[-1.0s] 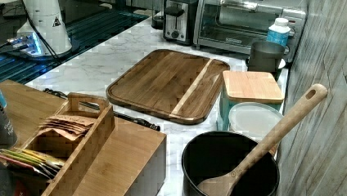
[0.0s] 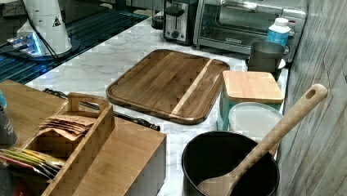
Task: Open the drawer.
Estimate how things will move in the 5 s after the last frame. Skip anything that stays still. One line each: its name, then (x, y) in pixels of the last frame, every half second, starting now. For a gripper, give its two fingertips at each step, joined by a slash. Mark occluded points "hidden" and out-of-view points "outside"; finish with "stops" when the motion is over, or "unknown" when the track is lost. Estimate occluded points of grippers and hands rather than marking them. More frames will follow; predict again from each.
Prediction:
wooden drawer with black handle: (69, 139) (69, 139) (69, 139) (69, 139) (69, 139) (69, 139) (69, 139) (69, 139) (69, 139) (76, 132) (88, 120)
black robot gripper: outside (150, 26)/(174, 19) (134, 43)/(160, 35) (113, 64)/(143, 54) (100, 80)/(132, 71) (98, 91)/(131, 85) (95, 101)/(129, 99) (93, 109)/(127, 111) (89, 111)/(122, 115) (96, 100)/(128, 102) (110, 92)/(142, 92)

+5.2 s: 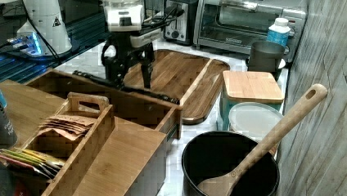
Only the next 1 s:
wooden drawer with black handle: (93, 116) (101, 108) (110, 101)
black robot gripper: (116, 89)/(147, 88) (125, 82)/(154, 81) (133, 75)/(160, 73)

